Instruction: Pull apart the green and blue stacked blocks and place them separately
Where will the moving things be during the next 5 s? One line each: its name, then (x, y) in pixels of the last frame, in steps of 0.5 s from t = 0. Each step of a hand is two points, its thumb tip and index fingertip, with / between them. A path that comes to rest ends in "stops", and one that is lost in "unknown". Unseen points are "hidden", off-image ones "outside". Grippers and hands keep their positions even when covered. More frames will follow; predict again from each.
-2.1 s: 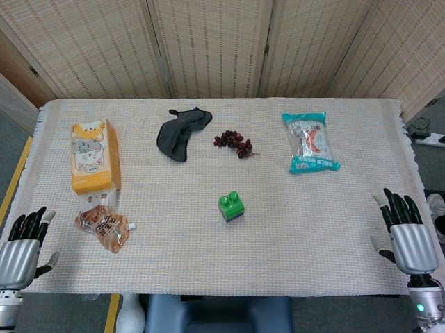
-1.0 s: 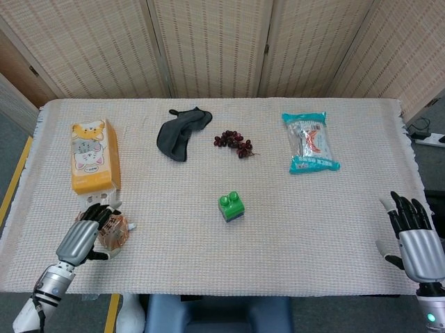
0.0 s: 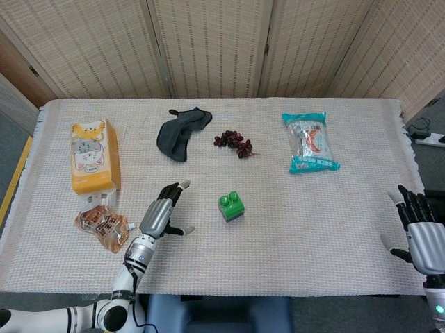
green toy block: (231, 205) (231, 205) (231, 205) (231, 205) (231, 204) (231, 203) (230, 202) (229, 201) (225, 201) (218, 198) (210, 191)
blue toy block: (232, 211) (232, 211) (232, 211) (232, 211) (232, 210) (232, 209) (231, 208) (230, 208) (227, 207) (222, 203) (215, 197)
left hand: (193, 228)/(190, 182) (213, 230)/(213, 185) (224, 224)/(223, 180) (230, 223)/(231, 179) (233, 221)/(233, 177) (234, 217)/(230, 175) (231, 216)/(228, 177) (229, 215)/(228, 182) (226, 215)/(224, 187) (220, 212)/(217, 184) (212, 207)/(209, 177)
right hand: (382, 235)/(388, 191) (385, 233)/(393, 188) (390, 231)/(399, 185) (396, 230)/(406, 184) (400, 232)/(411, 184) (398, 231)/(409, 183) (396, 231)/(407, 184) (396, 231)/(407, 184) (391, 231)/(401, 185) (381, 232)/(387, 187) (334, 221)/(331, 174)

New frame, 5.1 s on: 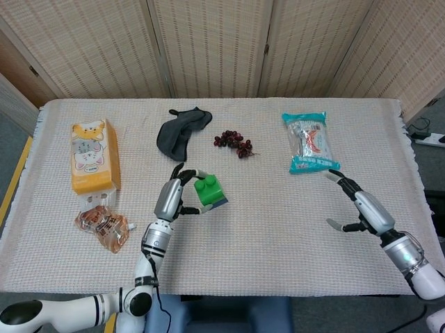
green toy block: (209, 190) (205, 188) (206, 187) (207, 187) (208, 187) (207, 187) (204, 186) (203, 187) (205, 187) (206, 187) (199, 180)
blue toy block: (214, 196) (211, 194) (213, 194) (213, 194) (215, 194) (215, 193) (213, 192) (213, 188) (213, 187) (213, 188) (222, 188)
left hand: (211, 206)/(208, 176) (207, 205)/(201, 173) (208, 203)/(204, 171) (208, 203)/(205, 171) (209, 203)/(206, 171) (208, 203)/(205, 171) (206, 203)/(201, 172) (204, 203)/(200, 173) (204, 203)/(202, 174) (204, 203)/(202, 173) (199, 196)/(195, 168)
right hand: (327, 220)/(324, 173) (285, 204)/(280, 164) (256, 208)/(245, 168) (236, 206)/(223, 168) (223, 207)/(211, 170) (216, 207)/(207, 171) (214, 205)/(208, 171) (214, 202)/(212, 171) (214, 201)/(213, 171) (214, 201)/(213, 171) (224, 200)/(221, 172)

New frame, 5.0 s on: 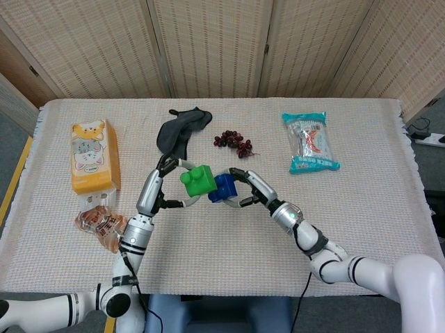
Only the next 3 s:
green toy block: (199, 180) (177, 193) (159, 209) (154, 214) stops
blue toy block: (222, 188) (247, 191) (273, 202) (280, 207) (277, 210) (270, 211) (273, 208)
left hand: (199, 196)/(195, 168) (177, 208)/(174, 180) (159, 222)/(157, 197) (154, 228)/(153, 203) (154, 230)/(151, 200) (148, 230)/(146, 188) (135, 228)/(142, 185)
right hand: (224, 200)/(221, 172) (251, 203)/(247, 175) (276, 214)/(273, 187) (283, 219)/(279, 192) (285, 221)/(280, 190) (293, 218)/(286, 177) (303, 210)/(295, 164)

